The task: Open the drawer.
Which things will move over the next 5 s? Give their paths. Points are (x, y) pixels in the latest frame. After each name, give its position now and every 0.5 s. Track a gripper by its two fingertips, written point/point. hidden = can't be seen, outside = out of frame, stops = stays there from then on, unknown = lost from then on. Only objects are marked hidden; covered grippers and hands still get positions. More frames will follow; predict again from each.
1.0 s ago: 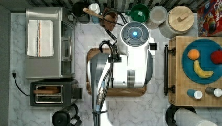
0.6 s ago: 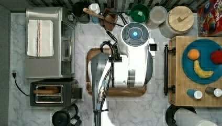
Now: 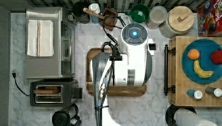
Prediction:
gripper: (135, 65)/(121, 54) (147, 58)/(130, 53) (161, 55)/(144, 53) (169, 54)/(151, 55) (172, 53)/(154, 54) (176, 57)/(160, 58) (173, 60)/(157, 61) (172, 62)/(157, 63) (171, 64)/(156, 65) (169, 68)/(155, 67) (169, 68)/(154, 67)

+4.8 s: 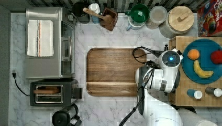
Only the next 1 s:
wooden drawer with black handle: (187, 70) (180, 70) (172, 70)
gripper: (169, 68)/(154, 67) (168, 68)/(154, 66) (158, 67)/(144, 65)

